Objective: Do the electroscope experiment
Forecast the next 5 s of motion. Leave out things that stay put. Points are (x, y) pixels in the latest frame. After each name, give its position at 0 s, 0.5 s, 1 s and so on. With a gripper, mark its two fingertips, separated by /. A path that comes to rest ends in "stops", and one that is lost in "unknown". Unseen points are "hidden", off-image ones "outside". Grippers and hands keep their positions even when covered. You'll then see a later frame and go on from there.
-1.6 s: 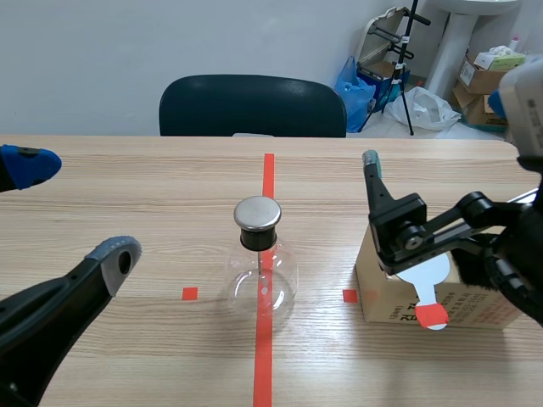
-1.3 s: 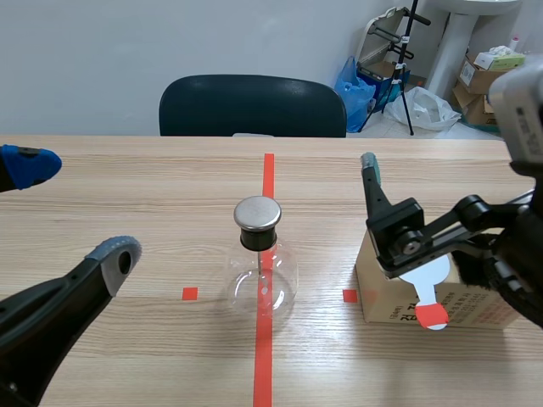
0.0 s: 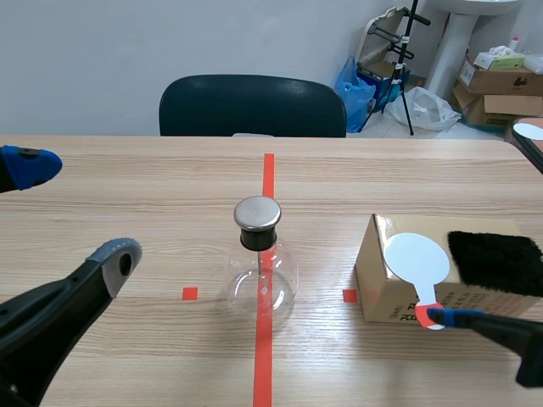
robot's right gripper: outside/(431, 331) outside/(492, 341) (447, 383)/(493, 305) (411, 359)/(445, 290) (413, 343)/(444, 276) (412, 343)/(443, 276) (420, 326)/(433, 297) (426, 313)/(427, 311) stops

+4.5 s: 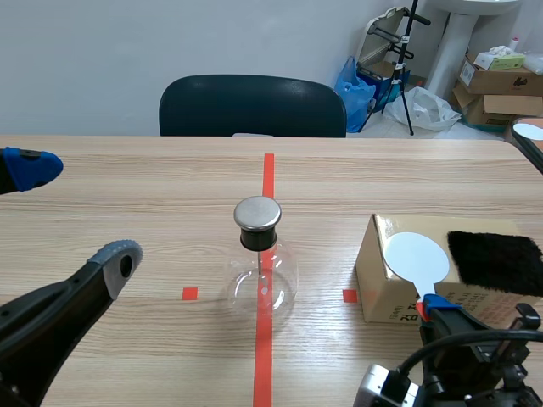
white paddle with red-taped handle: (419, 272) (419, 272) (419, 272) (419, 272) (419, 272) (419, 272) (419, 272) (415, 238) (375, 190) (360, 188) (354, 198)
robot's left gripper: (64, 170)/(134, 243) (64, 170)/(134, 243) (64, 170)/(134, 243) (64, 170)/(134, 243) (64, 170)/(134, 243) (64, 170)/(134, 243) (62, 169)/(133, 241) (71, 192)/(139, 265) (125, 250)/(125, 250) (160, 275)/(160, 275) (195, 295)/(195, 295)
robot's right gripper: (426, 313)/(427, 311) (426, 313)/(427, 311) (426, 313)/(427, 311) (426, 313)/(427, 311) (426, 313)/(427, 311) (426, 313)/(427, 311) (426, 313)/(427, 311) (429, 282)/(429, 281) (387, 220)/(388, 218) (354, 234)/(354, 233) (361, 234)/(361, 232)

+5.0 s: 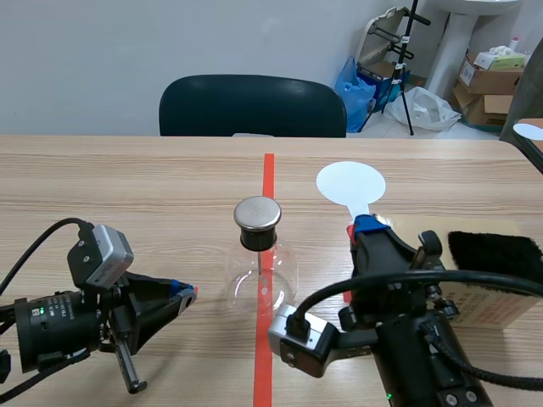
white paddle with red-taped handle: (354, 198) (358, 198) (360, 198) (360, 198) (360, 198) (360, 198) (360, 198) (360, 198) (360, 198) (345, 202) (308, 210)
robot's left gripper: (195, 295)/(195, 295) (203, 293)/(203, 293) (208, 289)/(208, 289) stops
robot's right gripper: (361, 234)/(361, 232) (366, 234)/(366, 233) (367, 234)/(367, 233) (367, 234)/(367, 233) (367, 234)/(367, 233) (367, 234)/(367, 233) (367, 234)/(367, 233) (367, 234)/(367, 233) (367, 234)/(367, 233) (367, 234)/(367, 233) (328, 242)/(328, 241)

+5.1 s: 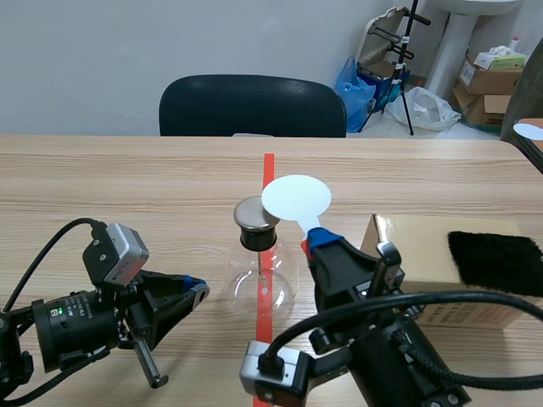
white paddle with red-taped handle: (300, 211) (263, 224) (260, 226) (288, 215) (376, 198) (404, 198) (321, 206) (292, 214) (266, 222) (287, 215) (339, 205)
robot's right gripper: (315, 247)/(315, 246) (284, 261)/(284, 260) (282, 262)/(282, 261) (307, 250)/(307, 249) (382, 232)/(383, 231) (403, 232)/(404, 230) (331, 242)/(331, 240) (288, 259)/(288, 258) (288, 259)/(288, 258) (291, 257)/(291, 256) (349, 237)/(350, 236)

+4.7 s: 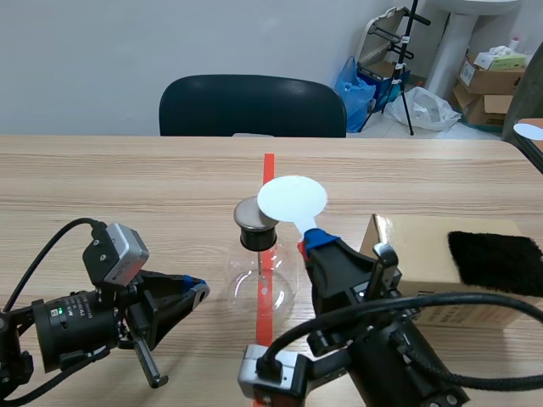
white paddle with red-taped handle: (297, 212) (368, 200) (389, 197) (391, 197) (391, 197) (391, 197) (391, 197) (391, 197) (391, 197) (397, 196) (425, 195)
robot's right gripper: (310, 249)/(310, 247) (373, 233)/(374, 232) (394, 232)/(394, 231) (394, 232)/(394, 231) (394, 232)/(394, 231) (394, 232)/(394, 231) (394, 232)/(394, 231) (394, 232)/(394, 231) (394, 232)/(394, 231) (394, 232)/(394, 231) (410, 231)/(410, 229)

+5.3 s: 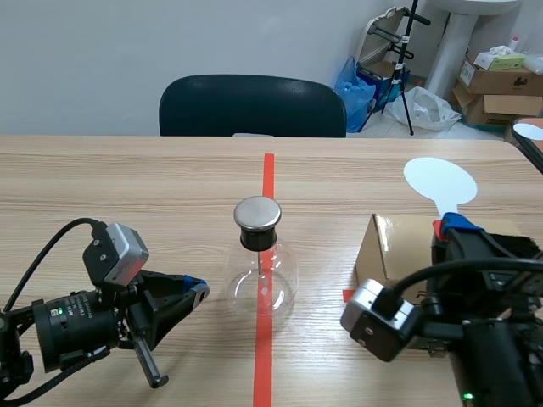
white paddle with red-taped handle: (442, 194) (511, 218) (512, 249) (514, 281) (494, 287) (484, 287) (498, 295) (505, 294) (490, 298) (512, 298) (534, 299)
robot's left gripper: (208, 290)/(208, 290) (170, 304)/(170, 304) (84, 301)/(84, 301) (81, 260)/(93, 394) stops
robot's right gripper: (444, 230)/(445, 229) (519, 256)/(521, 255) (541, 319)/outside (529, 330)/(530, 329) (510, 337)/(511, 336) (503, 336)/(504, 335) (509, 345)/(510, 344) (517, 344)/(518, 343) (501, 349)/(501, 348) (507, 347)/(508, 346) (509, 350)/(510, 349)

